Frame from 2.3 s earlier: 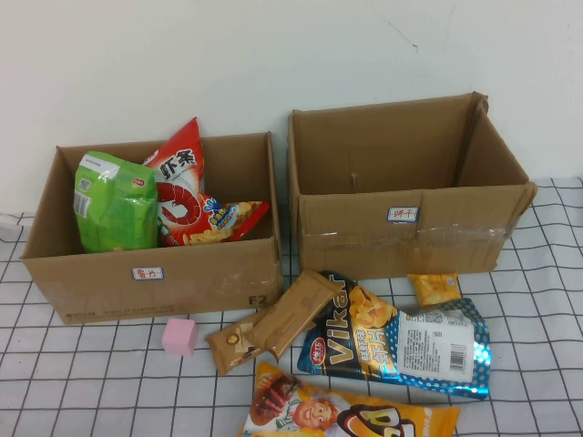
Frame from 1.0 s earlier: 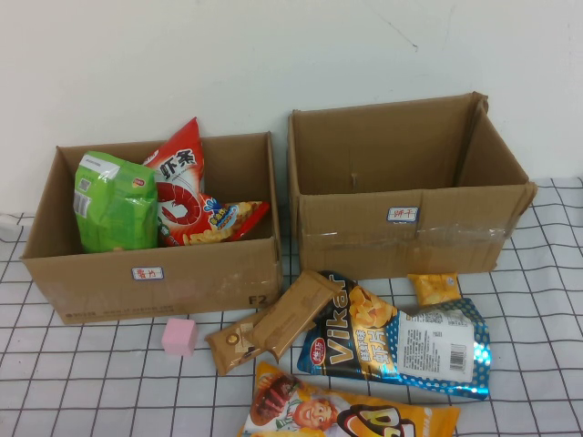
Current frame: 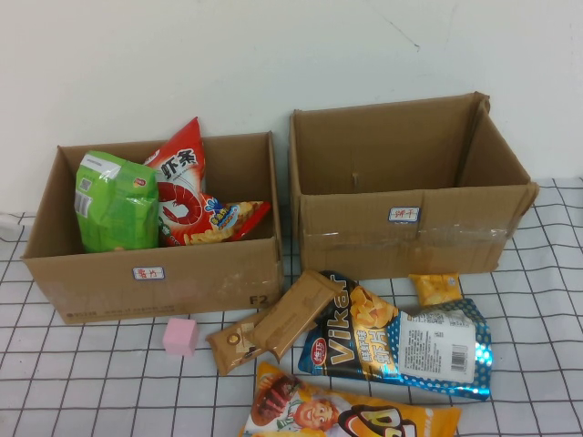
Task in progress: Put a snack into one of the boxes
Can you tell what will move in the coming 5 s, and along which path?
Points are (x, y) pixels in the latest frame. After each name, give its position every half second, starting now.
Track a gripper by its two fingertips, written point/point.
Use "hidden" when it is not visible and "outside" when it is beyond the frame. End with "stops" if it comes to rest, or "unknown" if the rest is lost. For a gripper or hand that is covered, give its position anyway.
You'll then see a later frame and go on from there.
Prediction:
large yellow chip bag: (344, 426) (344, 426) (344, 426) (344, 426) (344, 426) (344, 428) (337, 427) (297, 341) (219, 173) (172, 116) (165, 143)
green snack bag: (116, 209) (116, 209) (116, 209) (116, 209) (116, 209) (116, 209) (116, 209) (116, 209) (116, 209) (111, 211) (100, 216)
robot's right gripper: outside outside outside (464, 399)/(464, 399) outside/(361, 383) outside/(340, 400) outside/(332, 429) (306, 341)/(309, 330) (219, 157)/(225, 145) (200, 140)/(208, 133) (197, 184)/(206, 180)

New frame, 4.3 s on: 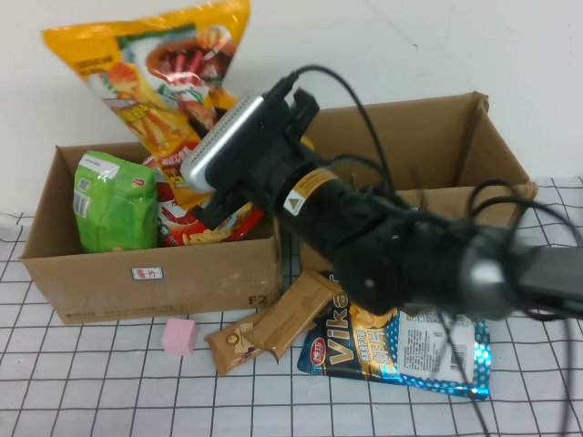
large yellow chip bag: (175, 105) (168, 132) (160, 159) (153, 187) (155, 202) stops
green snack bag: (116, 209) (104, 214) (93, 219) (82, 224) stops
robot's right gripper: (205, 128)/(213, 120) (199, 168)/(207, 163) (193, 199)/(205, 194) (157, 206)/(173, 200) (157, 168)/(187, 151) (263, 179)/(264, 178) (356, 294)/(356, 294) (287, 326)/(314, 305) (265, 324)/(298, 315) (280, 318)/(313, 326) (287, 323)/(317, 336)

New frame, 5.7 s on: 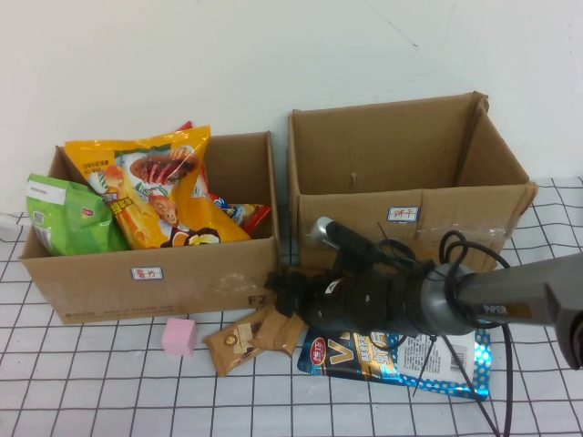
large yellow chip bag: (156, 198) (151, 200) (146, 202) stops
plain brown snack packet: (290, 310) (307, 261) (323, 212) (333, 182) hidden hidden hidden hidden hidden hidden hidden
green snack bag: (77, 226) (72, 226) (67, 226) stops
red shrimp snack bag: (194, 203) (190, 205) (186, 207) stops
cardboard box marked F2: (158, 229) (153, 230) (148, 232) stops
robot's right gripper: (279, 304)/(306, 318) (285, 304)/(295, 308) (300, 287)/(311, 288) (395, 104)/(407, 104) (415, 124)/(443, 126) (553, 44)/(553, 44) outside outside outside outside outside

